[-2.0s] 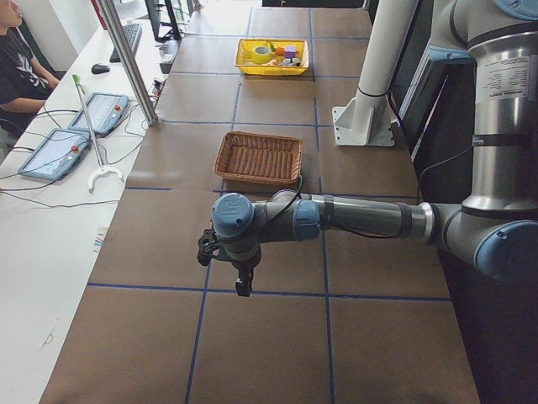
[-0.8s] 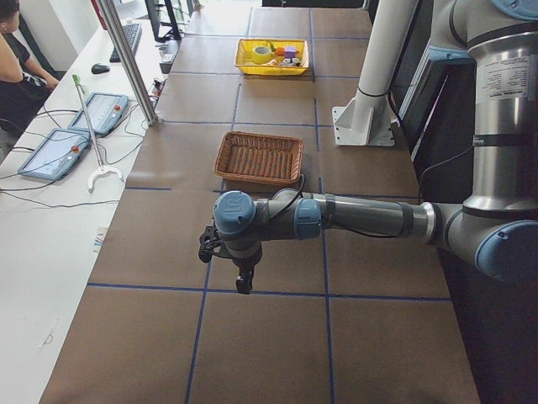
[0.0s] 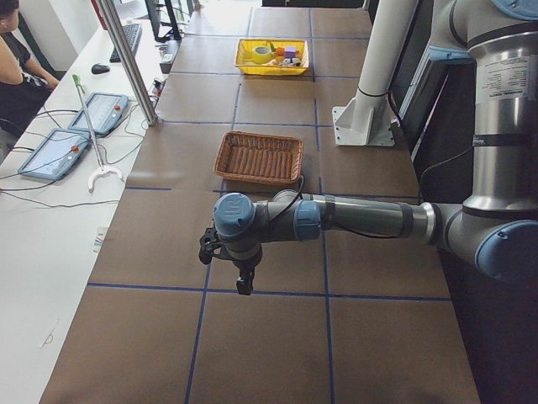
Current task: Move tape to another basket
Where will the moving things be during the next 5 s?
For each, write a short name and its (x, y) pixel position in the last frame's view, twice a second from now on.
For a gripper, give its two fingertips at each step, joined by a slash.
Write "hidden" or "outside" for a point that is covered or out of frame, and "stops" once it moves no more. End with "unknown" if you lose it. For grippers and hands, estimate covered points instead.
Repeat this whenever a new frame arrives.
robot's right gripper: (287, 7)/(285, 1) (286, 8)/(284, 2) (284, 8)/(282, 2) (279, 10)/(276, 4) (268, 24)/(265, 17) (260, 40)/(257, 33) (258, 49)/(256, 43) (259, 53)/(258, 47) stops

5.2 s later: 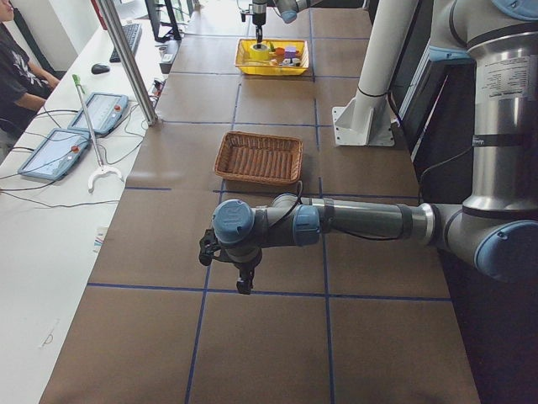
yellow tape roll: (259, 52) (262, 49) (264, 46) (270, 49) (279, 59) (283, 52) (284, 40) (286, 30) (289, 31) stops
robot's left gripper: (250, 286)/(255, 255) (237, 262)/(245, 232) (233, 189)/(237, 161) (237, 126)/(240, 101) (246, 93)/(246, 69) (260, 62)/(256, 36) (281, 38)/(278, 12) (287, 34)/(283, 9) (289, 33)/(285, 8) (292, 31)/(289, 10) (290, 22)/(290, 19)
robot's right gripper: (259, 50)/(259, 48) (260, 46)/(260, 45) (264, 43)/(264, 44) (272, 53)/(273, 54) (284, 67)/(285, 69) (286, 54)/(287, 57) (287, 47)/(288, 51) (289, 45)/(290, 49) (293, 45)/(294, 49) (295, 46)/(296, 50) (298, 45)/(300, 53)

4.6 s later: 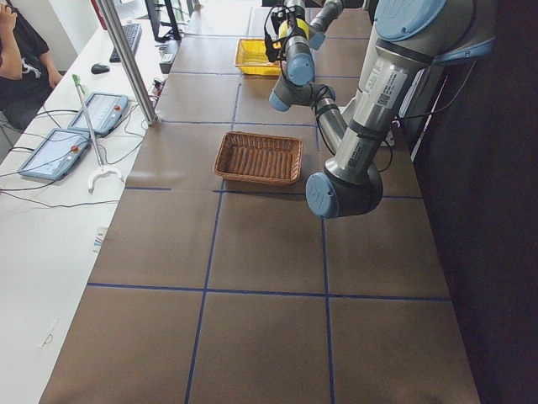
yellow tape roll: (293, 31) (292, 32) (289, 33) (282, 61) (274, 99) (266, 136) (263, 152) (264, 158) (264, 161) (264, 161) hidden
robot's left gripper: (292, 29)/(289, 11) (290, 22)/(290, 22) (284, 25)/(284, 24) (270, 50)/(270, 50) (257, 99)/(257, 98) (256, 135)/(256, 135) (265, 152)/(265, 152) (265, 155)/(265, 154) (256, 155)/(257, 142) (238, 178)/(245, 160) (214, 246)/(228, 221)
robot's right gripper: (296, 46)/(297, 50) (297, 42)/(300, 54) (294, 37)/(298, 55) (279, 35)/(285, 51) (265, 34)/(272, 45) (259, 39)/(264, 45) (259, 42)/(263, 46) (259, 44)/(263, 48) (259, 41)/(264, 45) (254, 24)/(257, 23) (265, 6)/(262, 2)

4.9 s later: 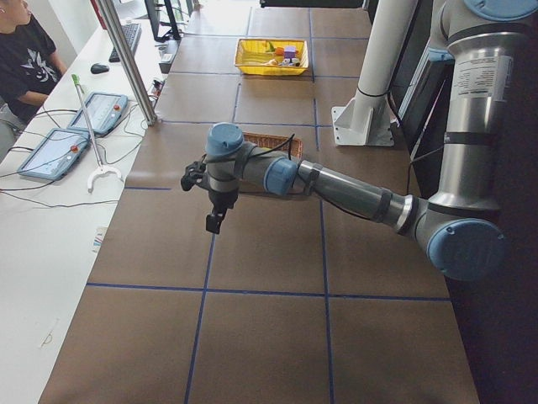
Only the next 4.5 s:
robot's left gripper: (217, 234)/(230, 211) (217, 292)/(229, 263) (223, 293)/(234, 263) (231, 292)/(241, 262) (232, 290)/(241, 260) (234, 283)/(241, 253) (240, 291)/(246, 262) (246, 295)/(252, 265) stops
robot's right gripper: (263, 9)/(261, 6) outside outside (277, 4)/outside (282, 4)/outside stops

